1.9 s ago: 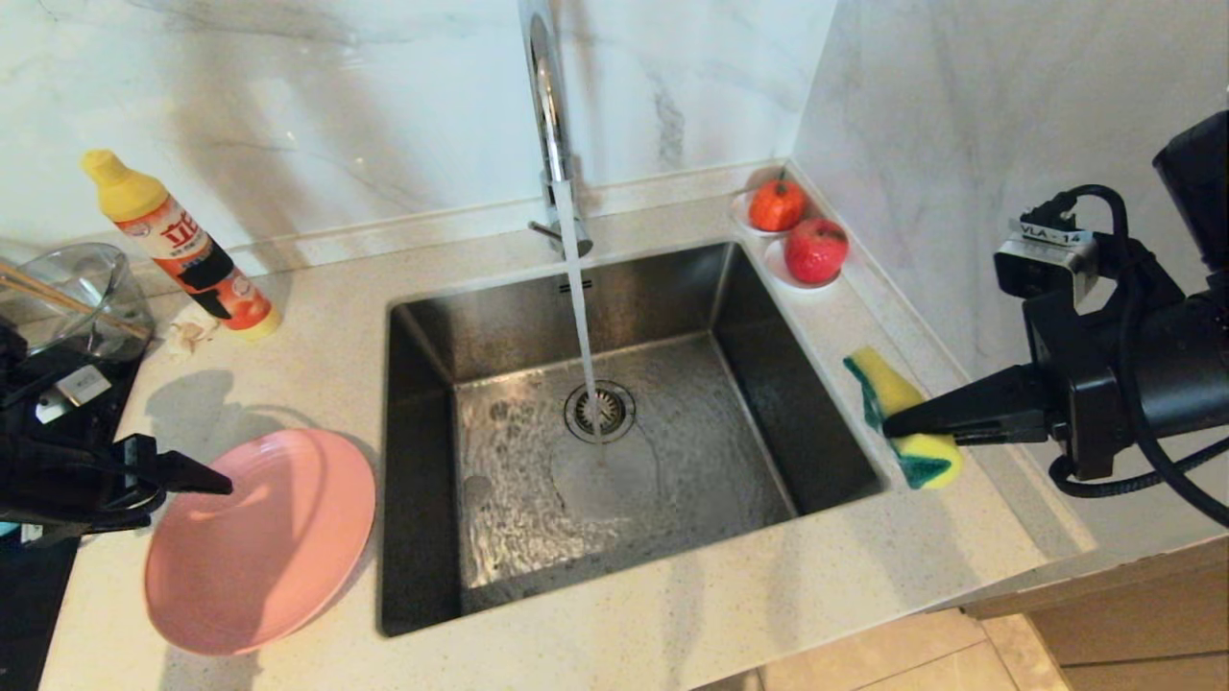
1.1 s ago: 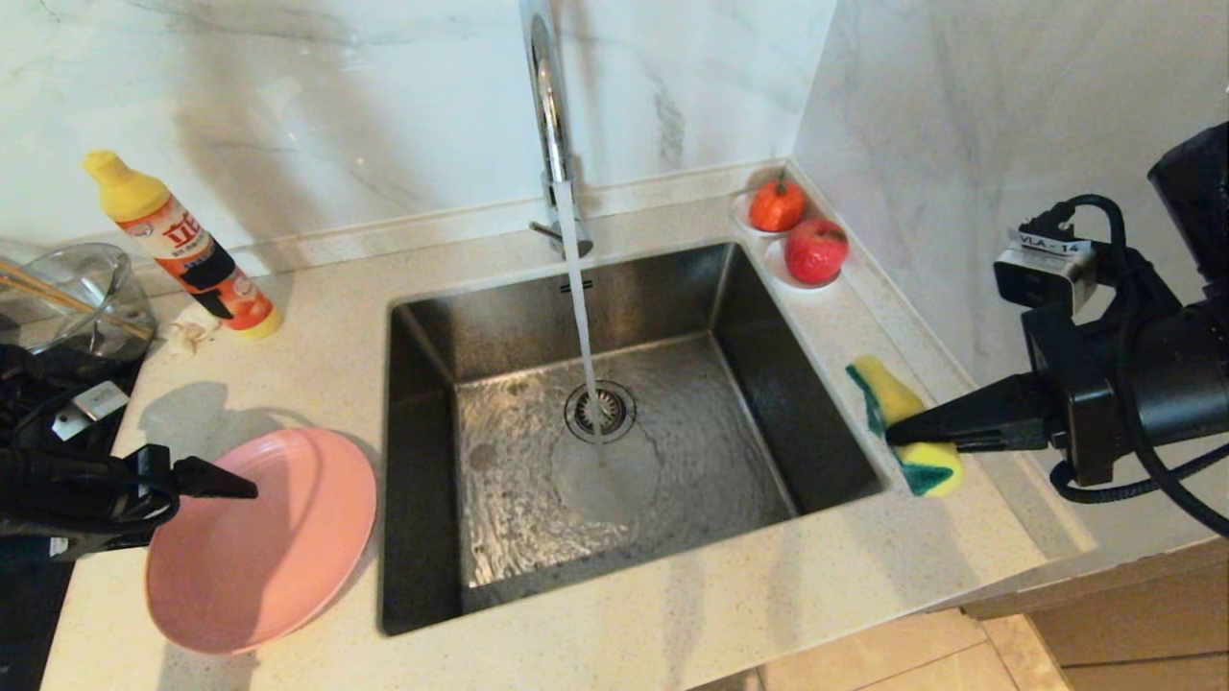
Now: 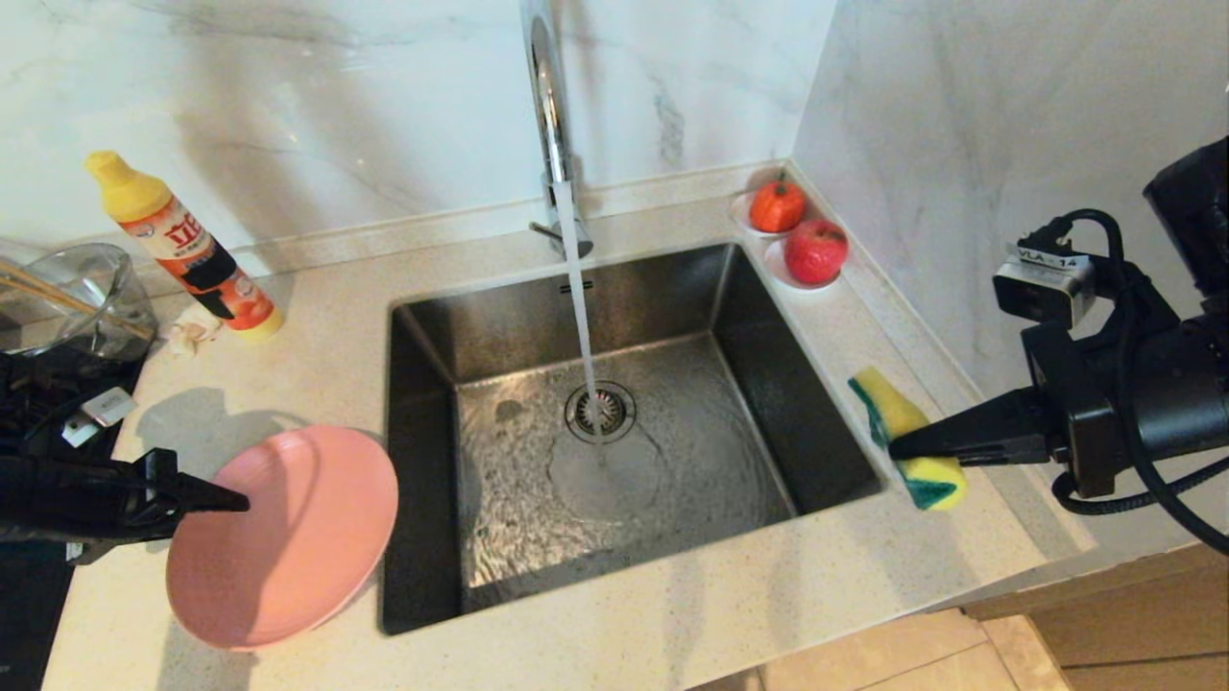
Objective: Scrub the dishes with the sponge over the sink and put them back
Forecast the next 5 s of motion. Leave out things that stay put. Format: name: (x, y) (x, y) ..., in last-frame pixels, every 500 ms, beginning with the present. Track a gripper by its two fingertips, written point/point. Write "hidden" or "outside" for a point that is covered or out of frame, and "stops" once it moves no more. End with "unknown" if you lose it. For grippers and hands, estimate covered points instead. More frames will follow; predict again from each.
pink plate: (282, 537) (296, 495) (305, 422) (358, 346) (467, 342) (538, 361) (567, 387) (595, 412) (553, 398) (476, 365) (399, 331)
yellow and green sponge: (908, 440) (912, 443) (916, 445) (921, 443) (921, 441) (919, 442) (920, 449) (921, 455) (941, 481) (971, 518) (1000, 555)
robot's left gripper: (210, 526)/(248, 503) (225, 513)/(229, 511) (201, 444)/(203, 443) (263, 379)/(264, 378) (390, 371)/(391, 370) (467, 380)/(468, 379) (506, 401)/(507, 400) (530, 421)/(531, 421) (484, 443)/(486, 443) (378, 397)/(380, 397) (285, 335)/(287, 335)
robot's right gripper: (898, 456)/(899, 457) (905, 461)/(906, 462) (906, 460)/(907, 461) (914, 458)/(915, 459) (912, 457)/(912, 458) (911, 459)/(911, 460) (910, 465)/(911, 466) (913, 472)/(913, 473) (926, 478)/(927, 479) (950, 531)/(951, 532) (985, 570)/(986, 571)

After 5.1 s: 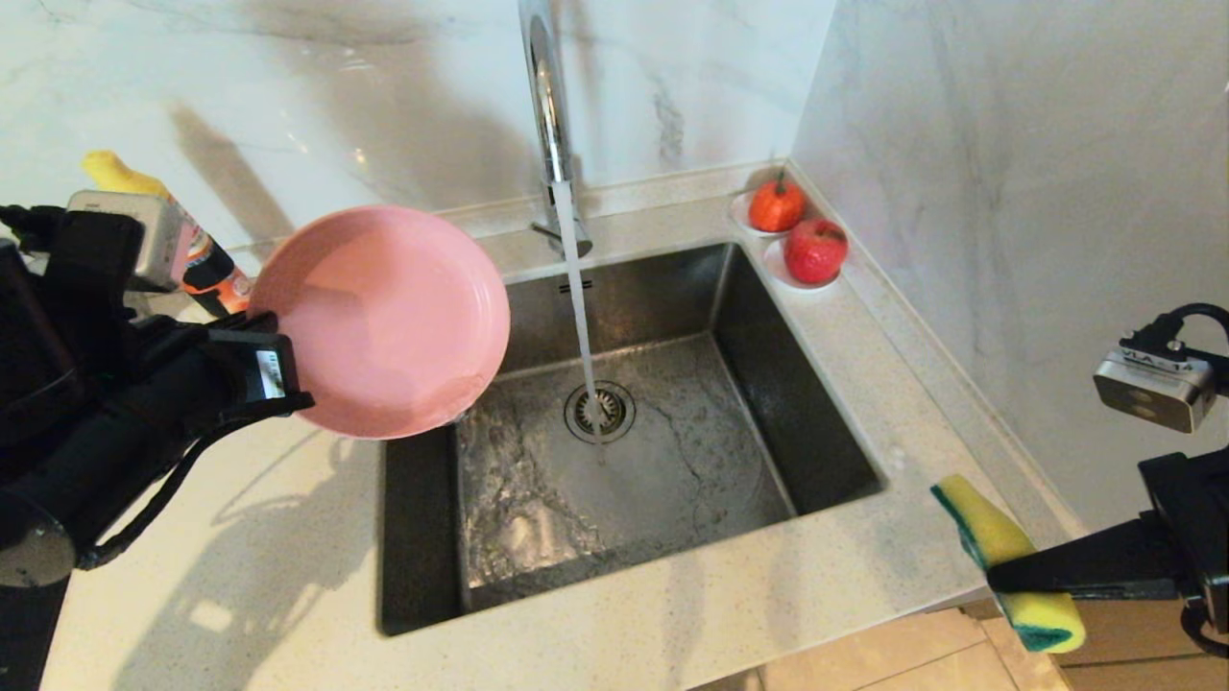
pink plate: (378, 322) (337, 261) (346, 289) (398, 287) (464, 273) (530, 258) (570, 263) (603, 274) (612, 288) (620, 302) (628, 311)
yellow and green sponge: (1008, 564) (1021, 577) (1028, 578) (972, 543) (893, 496) (815, 449) (719, 449) (619, 460) (614, 449) (617, 437) (611, 436)
robot's left gripper: (268, 318)/(271, 318) (210, 268)/(212, 268) (195, 287)/(197, 287) (202, 298)/(204, 298) (291, 277)/(293, 277) (387, 257)/(388, 257) (443, 258)/(444, 258) (467, 269)/(469, 269) (493, 281)/(494, 282) (491, 295)/(493, 295) (498, 301)/(500, 302)
robot's right gripper: (998, 586)/(999, 587) (1013, 601)/(1014, 602) (1023, 612)/(1023, 612) (1013, 617)/(1012, 617) (936, 594)/(934, 593) (805, 491)/(806, 491) (654, 477)/(657, 476) (591, 498)/(594, 497) (572, 519)/(575, 519) (585, 476)/(589, 476) (589, 463)/(592, 463)

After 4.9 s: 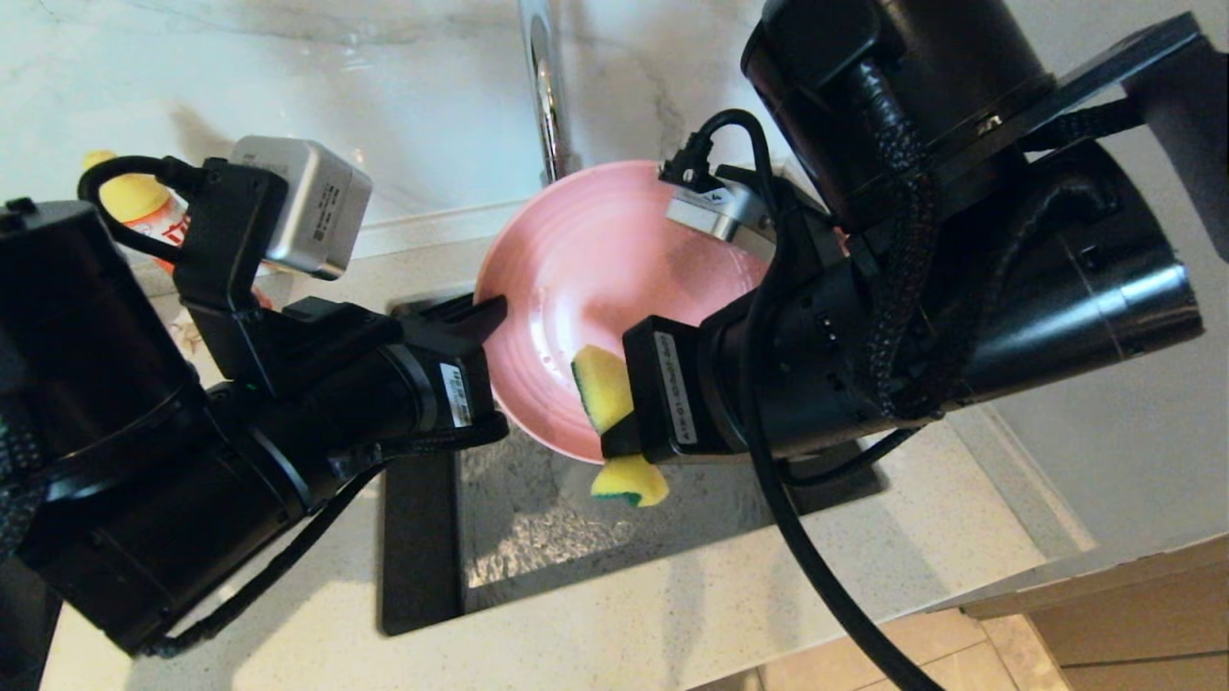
pink plate: (626, 315) (634, 295) (629, 295) (624, 297) (629, 295) (622, 339) (600, 436) (610, 430) (614, 417) (597, 426) (607, 441)
yellow and green sponge: (618, 426) (578, 484) (580, 476) (600, 432) (613, 404) (630, 380) (652, 360) (626, 389) (604, 415) stops
robot's left gripper: (496, 301)/(498, 301) (505, 290)/(507, 290) (487, 285)/(489, 285) (485, 299)/(487, 300) (492, 322)/(494, 323) (494, 338)/(496, 338) (495, 346)/(497, 347) (504, 336)/(506, 336) (499, 315)/(501, 316) (483, 323)/(486, 324) (489, 332)/(492, 333)
robot's right gripper: (596, 457)/(599, 457) (549, 527)/(553, 527) (549, 519)/(552, 519) (583, 448)/(585, 448) (608, 402)/(610, 403) (639, 364)/(641, 365) (647, 357)/(649, 358) (629, 387)/(632, 388) (571, 453)/(574, 453) (588, 430)/(590, 430) (571, 439)/(574, 440)

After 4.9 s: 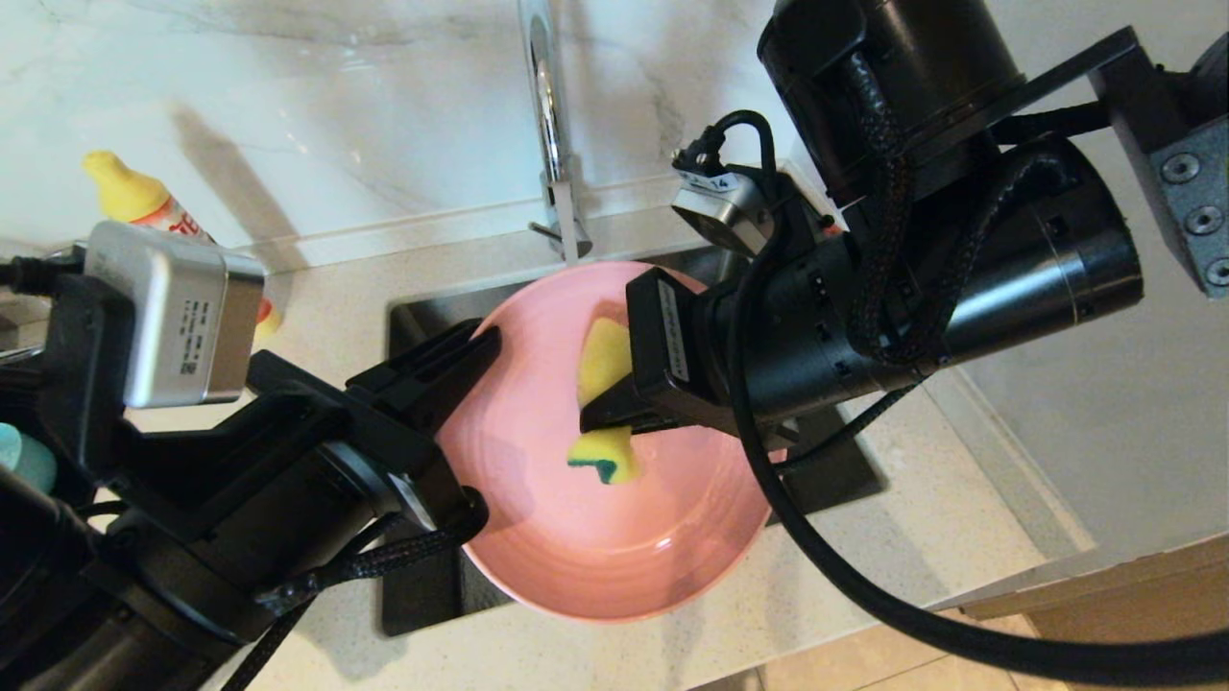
pink plate: (607, 440) (605, 448) (601, 449) (585, 411) (578, 413) (572, 408) (579, 392) (591, 369) (604, 325) (574, 420) (566, 467)
yellow and green sponge: (607, 401) (588, 452) (573, 499) (580, 529) (549, 547) (571, 502) (585, 471) (596, 446) (616, 412) (659, 391) (657, 397)
robot's left gripper: (489, 331)/(492, 332) (490, 345)/(492, 346) (486, 340)/(488, 341) (452, 301)/(454, 302) (440, 302)/(443, 303) (436, 310)/(439, 311) (436, 308)/(439, 309) (437, 314)/(440, 315) (447, 338)/(449, 339) (451, 353)/(453, 354) (454, 365)/(456, 367)
robot's right gripper: (575, 430)/(578, 431) (519, 498)/(523, 499) (533, 550)/(537, 551) (531, 581)/(535, 582) (506, 592)/(509, 592) (543, 533)/(546, 534) (583, 471)/(585, 472) (580, 454)/(583, 456) (614, 419)/(617, 421) (642, 386)/(644, 387) (659, 367)/(661, 369)

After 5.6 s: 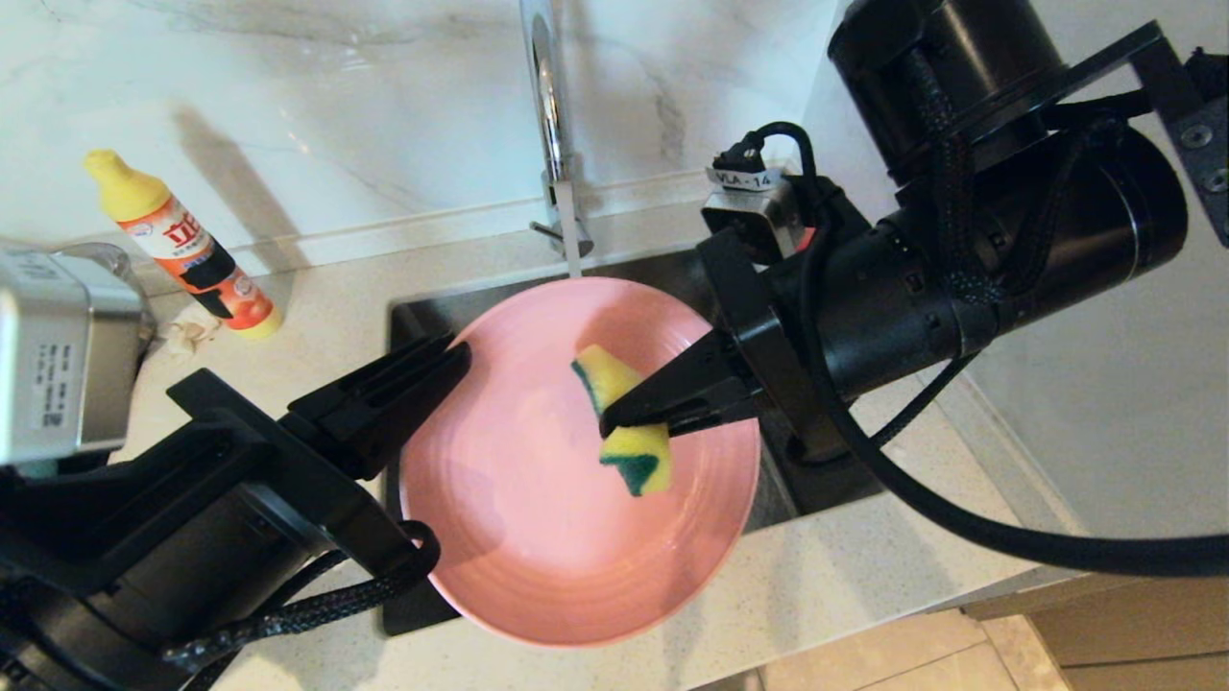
pink plate: (580, 461) (588, 451) (586, 452) (573, 444) (580, 455) (585, 451) (590, 435) (584, 436) (575, 443) (582, 437) (590, 431)
yellow and green sponge: (624, 418) (580, 470) (577, 465) (587, 424) (603, 395) (625, 397) (634, 418) (644, 406) (662, 375) (640, 410) (618, 444)
robot's right gripper: (595, 436)/(597, 438) (540, 498)/(543, 500) (543, 493)/(546, 494) (569, 431)/(572, 432) (589, 399)/(591, 400) (609, 406)/(611, 407) (607, 449)/(610, 449) (622, 431)/(625, 431) (642, 385)/(644, 385) (592, 418)/(594, 418) (574, 447)/(577, 447)

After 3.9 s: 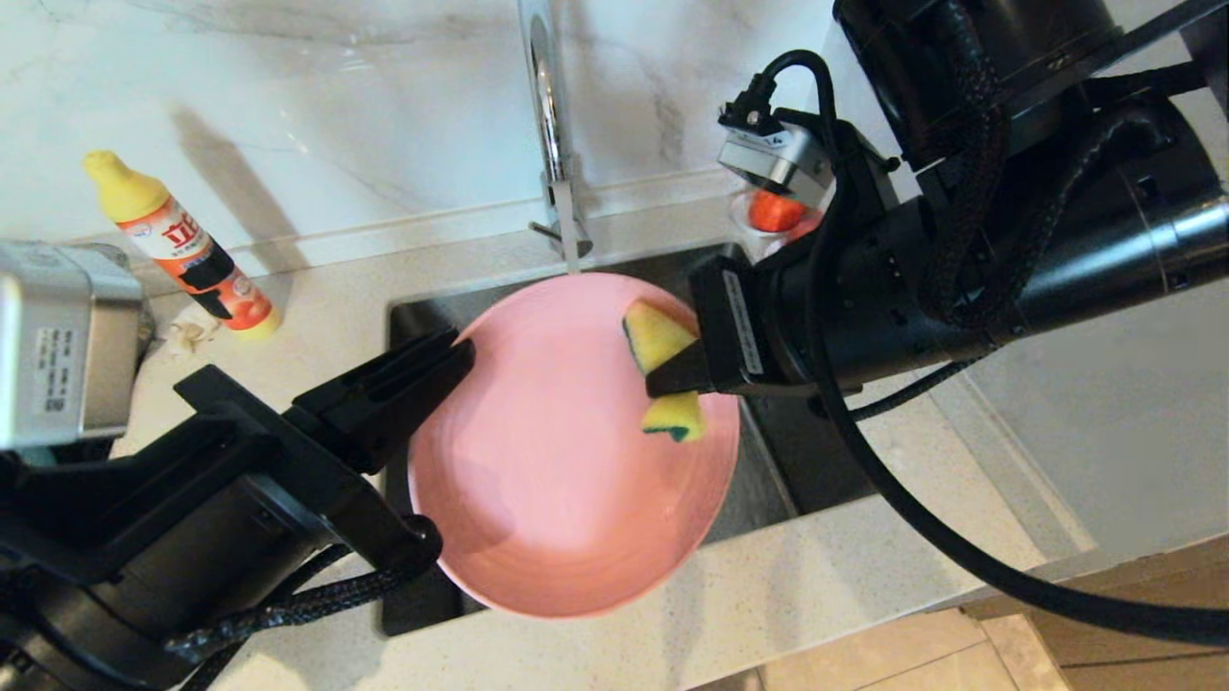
pink plate: (574, 443) (581, 438) (589, 432) (588, 417) (571, 383) (571, 401) (587, 453) (604, 457) (601, 410) (580, 385) (573, 398)
yellow and green sponge: (664, 370) (643, 405) (621, 440) (617, 459) (647, 447) (657, 410) (648, 377) (604, 412) (599, 452) (642, 426) (674, 365)
robot's left gripper: (460, 342)/(463, 343) (463, 349)/(465, 350) (463, 344)/(465, 345) (463, 302)/(466, 303) (440, 261)/(443, 262) (430, 290)/(432, 291) (469, 367)/(471, 369) (482, 356)/(484, 357) (475, 303)/(478, 304) (448, 272)/(450, 273) (441, 297)/(443, 298)
robot's right gripper: (645, 391)/(647, 392) (598, 411)/(600, 411) (574, 442)/(577, 442) (578, 510)/(581, 509) (612, 507)/(615, 507) (655, 406)/(657, 406) (637, 379)/(640, 379) (570, 444)/(573, 444) (572, 495)/(575, 494) (617, 464)/(620, 464) (658, 385)/(660, 385)

